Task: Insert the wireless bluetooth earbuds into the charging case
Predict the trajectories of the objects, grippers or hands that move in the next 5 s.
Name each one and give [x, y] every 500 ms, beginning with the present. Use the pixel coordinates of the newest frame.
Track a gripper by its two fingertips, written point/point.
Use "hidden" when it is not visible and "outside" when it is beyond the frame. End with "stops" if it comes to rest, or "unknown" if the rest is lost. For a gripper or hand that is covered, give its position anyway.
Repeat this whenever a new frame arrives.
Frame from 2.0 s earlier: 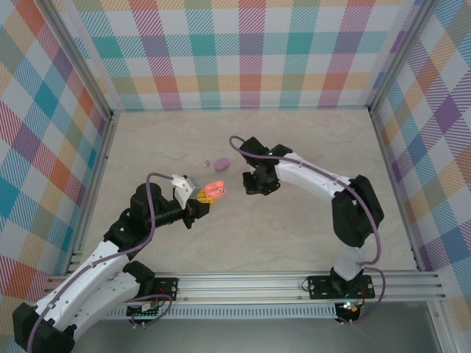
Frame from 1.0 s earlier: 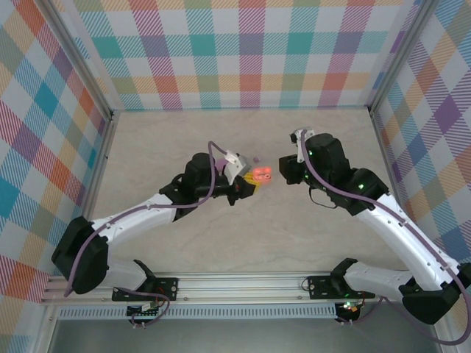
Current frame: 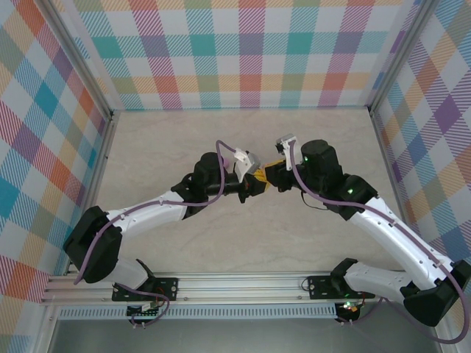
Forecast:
robot's right gripper: [265, 168]/[269, 166] [266, 169]/[270, 167] [267, 168]/[271, 165] [266, 169]/[270, 165] [266, 170]/[271, 166] [265, 172]/[271, 166] [264, 172]/[271, 165] [264, 170]/[273, 162] [265, 157]/[273, 152] [282, 141]/[289, 141] [269, 155]/[273, 156]

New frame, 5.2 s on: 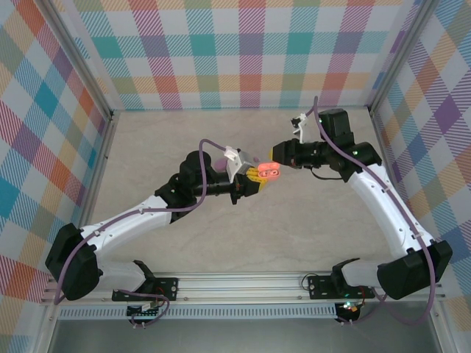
coral earbud charging case: [269, 171] [267, 170] [265, 169] [256, 169] [256, 166] [264, 168] [274, 173] [285, 179] stops
robot's left gripper: [265, 177]/[266, 180] [264, 174]/[265, 177] [262, 172]/[263, 175] [249, 171]/[251, 173] [252, 169]/[253, 171] [256, 171]/[257, 173] [250, 165]/[260, 177] [212, 164]/[236, 168] [196, 175]/[222, 178] [190, 172]/[216, 176] [220, 162]/[237, 171]
robot's right gripper: [268, 156]/[271, 157] [267, 159]/[270, 160] [268, 161]/[277, 164] [265, 168]/[272, 166] [262, 173]/[264, 168] [260, 173]/[261, 170] [260, 169]/[261, 168] [287, 170]/[290, 173] [287, 180]/[290, 182] [288, 180]/[298, 187] [290, 170]/[300, 177]

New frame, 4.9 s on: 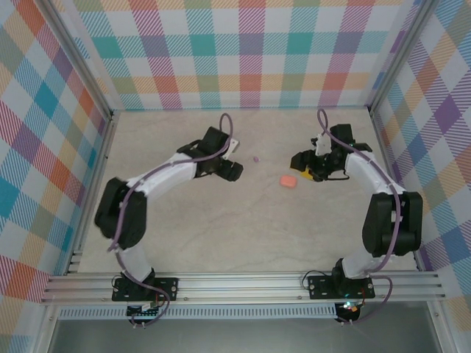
purple earbud charging case: hidden [222, 165] hidden hidden hidden [235, 176] [249, 158] [252, 160] [254, 164] [255, 168] [255, 169]
robot's left gripper: [217, 161]/[236, 171] [215, 160]/[230, 166] [216, 164]/[230, 170] [222, 166]/[230, 170] [221, 173]/[228, 177] [230, 175]/[236, 182] [244, 158]/[250, 165] [249, 160]/[254, 167] [251, 169]/[255, 176] stops
robot's right gripper: [290, 167]/[300, 174] [290, 169]/[299, 176] [290, 163]/[300, 170] [290, 162]/[299, 170] [291, 161]/[300, 170] [279, 162]/[285, 174] [265, 149]/[270, 165] [254, 150]/[261, 163] [255, 157]/[261, 166] [256, 164]/[262, 170] [254, 171]/[256, 172]

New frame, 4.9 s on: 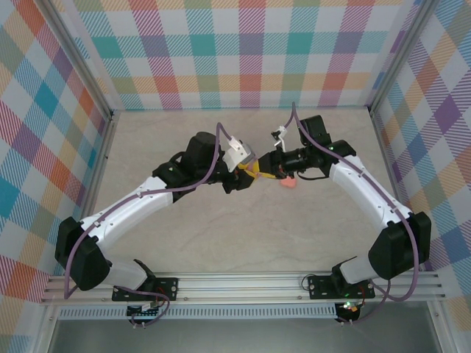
purple earbud charging case: [255, 169] [257, 167] [257, 164] [255, 163] [255, 163] [255, 163] [253, 163] [244, 164] [244, 171] stops
robot's left gripper: [251, 169]/[255, 176] [224, 150]/[241, 170] [237, 152]/[244, 173] [253, 156]/[255, 174] [253, 169]/[253, 175] [251, 163]/[252, 174] [252, 168]/[252, 173] [239, 165]/[241, 171] [239, 170]/[241, 176] stops
robot's right gripper: [254, 171]/[256, 172] [255, 167]/[257, 167] [257, 168]/[258, 163] [255, 169]/[255, 164] [256, 169]/[256, 164] [256, 169]/[256, 164] [255, 171]/[255, 165] [258, 154]/[264, 146] [246, 166]/[253, 168] [243, 168]/[249, 172] [243, 171]/[249, 174]

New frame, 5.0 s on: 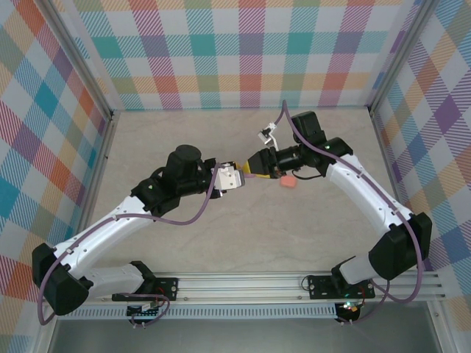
robot's left gripper: [239, 171]/[241, 177] [237, 171]/[239, 177] [225, 151]/[239, 182] [218, 150]/[229, 171] [234, 164]/[236, 184] [235, 165]/[236, 185] [240, 163]/[241, 183] [240, 161]/[242, 182] [241, 163]/[242, 181] [243, 166]/[243, 179] [243, 167]/[244, 179]
robot's right gripper: [243, 171]/[249, 174] [241, 174]/[245, 176] [247, 172]/[250, 169] [252, 178]/[253, 169] [245, 176]/[244, 166] stops

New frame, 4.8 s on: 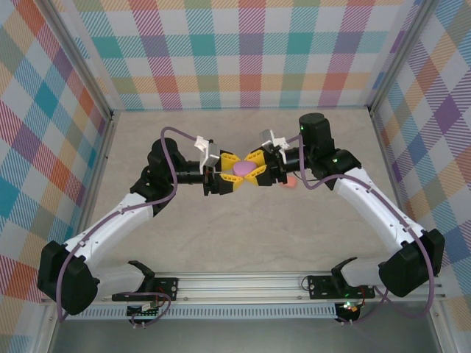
purple earbud charging case: [245, 169] [246, 168] [247, 167] [243, 174] [241, 172] [242, 173] [242, 173] [241, 172] [240, 173] stops
robot's left gripper: [243, 166]/[244, 180] [243, 169]/[244, 177] [242, 167]/[243, 176] [238, 174]/[240, 182] [237, 173]/[239, 181] [238, 174]/[240, 181] [238, 175]/[240, 182] [238, 174]/[240, 182] [237, 178]/[239, 186] stops
robot's right gripper: [245, 177]/[244, 167] [246, 175]/[244, 166] [247, 180]/[246, 163] [262, 192]/[266, 167] [250, 188]/[253, 168] [243, 184]/[247, 164] [243, 180]/[248, 161] [243, 175]/[249, 156] [243, 168]/[250, 150] [245, 165]/[253, 148] [257, 140]/[270, 131]

